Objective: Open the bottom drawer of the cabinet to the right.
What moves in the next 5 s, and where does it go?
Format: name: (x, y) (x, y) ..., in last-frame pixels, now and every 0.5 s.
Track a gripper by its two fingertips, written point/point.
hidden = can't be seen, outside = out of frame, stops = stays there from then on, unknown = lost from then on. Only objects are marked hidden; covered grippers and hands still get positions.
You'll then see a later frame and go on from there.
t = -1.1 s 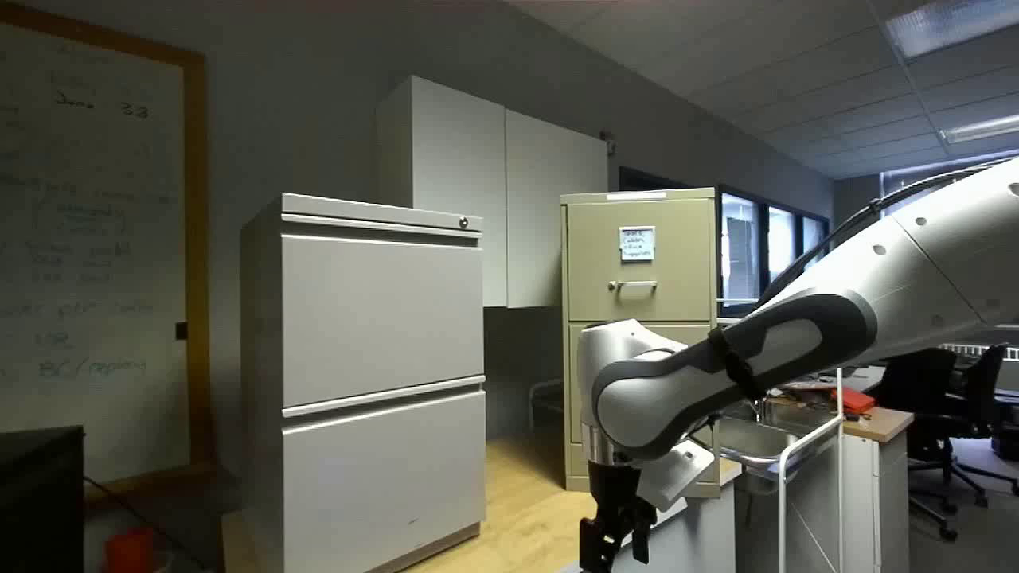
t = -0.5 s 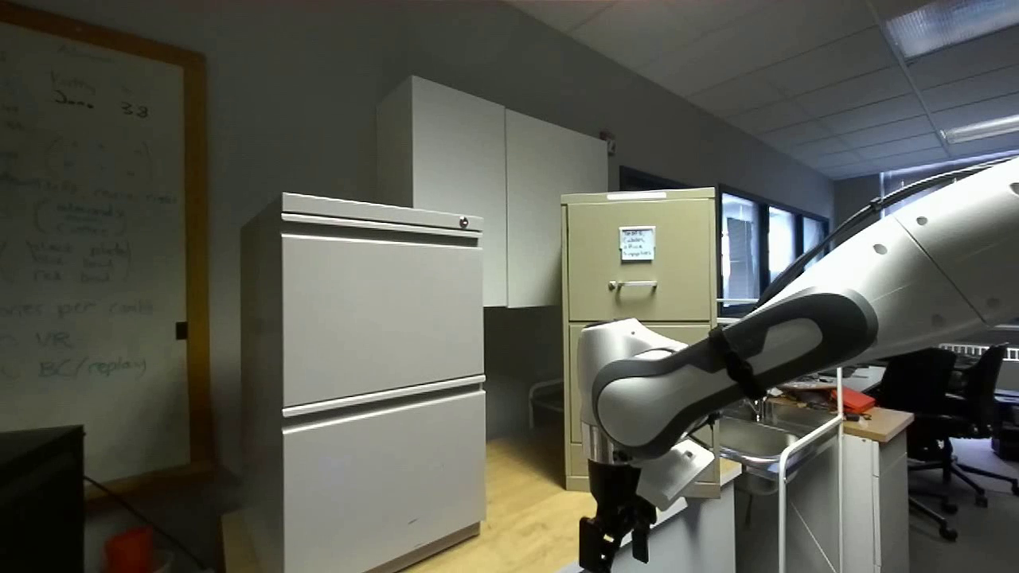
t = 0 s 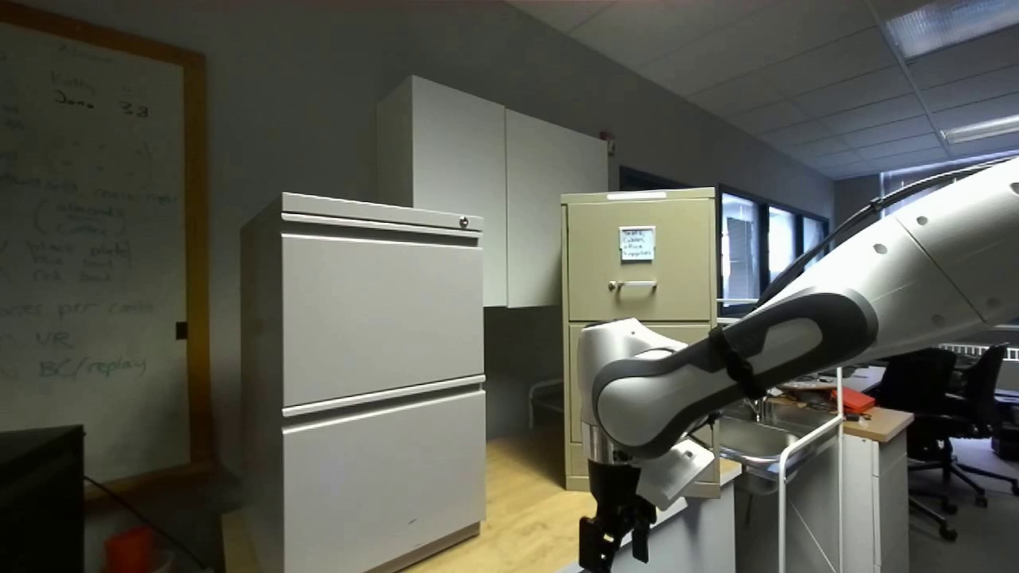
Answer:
gripper: (639, 556)/outside (640, 556)/outside (622, 519)/(587, 544) (592, 458)/(551, 456) (602, 435)/(564, 411) (607, 436)/(571, 407) (583, 429)/(547, 400) (577, 423)/(549, 393) (607, 429)/(588, 399) (632, 419)/(618, 389) (641, 427)/(628, 397)

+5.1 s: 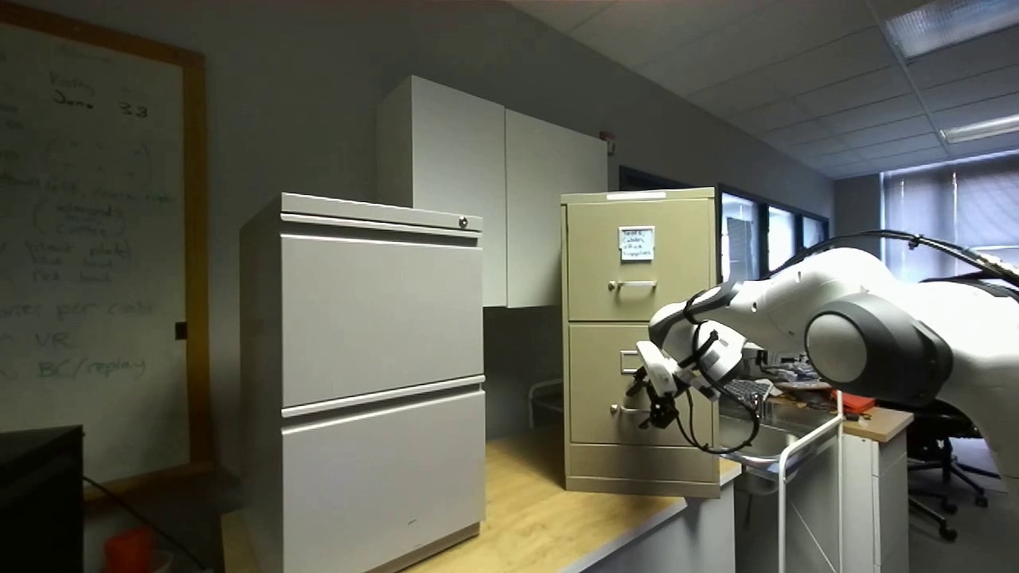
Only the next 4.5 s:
beige filing cabinet drawer: (640, 385) (640, 385) (640, 385) (640, 385) (640, 385) (641, 386) (643, 389) (646, 396) (651, 403) (654, 411)
gripper: (642, 427)/(630, 397) (643, 426)/(631, 399) (641, 436)/(631, 415) (634, 420)/(632, 415) (633, 420)/(631, 415) (633, 420)/(630, 416) (634, 424)/(631, 419) (637, 433)/(633, 428) (640, 444)/(637, 438) (644, 455)/(640, 449)

